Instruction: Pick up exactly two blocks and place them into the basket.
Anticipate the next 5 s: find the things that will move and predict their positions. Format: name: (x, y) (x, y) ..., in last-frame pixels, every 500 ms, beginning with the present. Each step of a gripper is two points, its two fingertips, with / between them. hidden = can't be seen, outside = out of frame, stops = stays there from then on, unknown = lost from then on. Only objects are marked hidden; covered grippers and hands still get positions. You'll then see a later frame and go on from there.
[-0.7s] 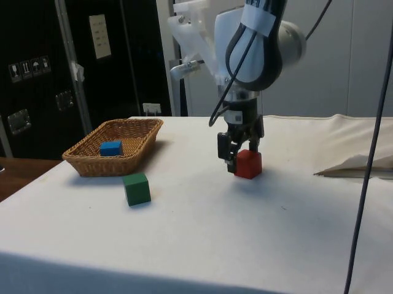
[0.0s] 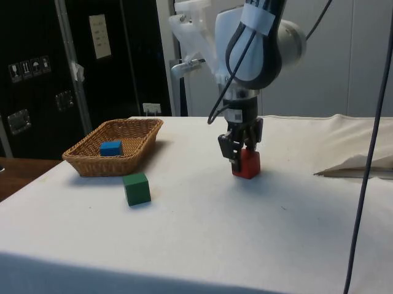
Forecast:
red block: (246, 164) (237, 158) (226, 153) (210, 146) (192, 136) (182, 125) (172, 113) (161, 102) (149, 92) (140, 92) (132, 103)
black two-finger gripper: (237, 170)/(251, 157) (227, 164)/(243, 151) (215, 158)/(233, 146) (199, 151)/(218, 139) (181, 140)/(201, 129) (170, 129)/(191, 118) (160, 117)/(181, 107) (148, 106)/(168, 96) (137, 97)/(156, 86) (128, 97)/(147, 87) (120, 109)/(138, 97)

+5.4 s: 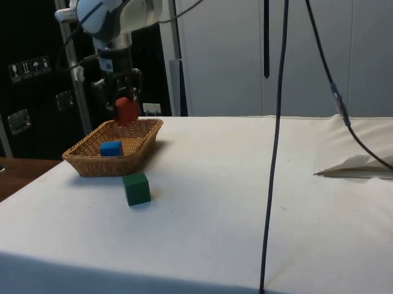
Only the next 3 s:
red block: (126, 111) (126, 127) (128, 133) (127, 136) (126, 138) stops
black two-finger gripper: (114, 118)/(132, 106) (116, 134)/(132, 121) (119, 140)/(134, 126) (116, 133)/(138, 119) (113, 126)/(142, 112) (113, 110)/(144, 98) (109, 95)/(141, 83)

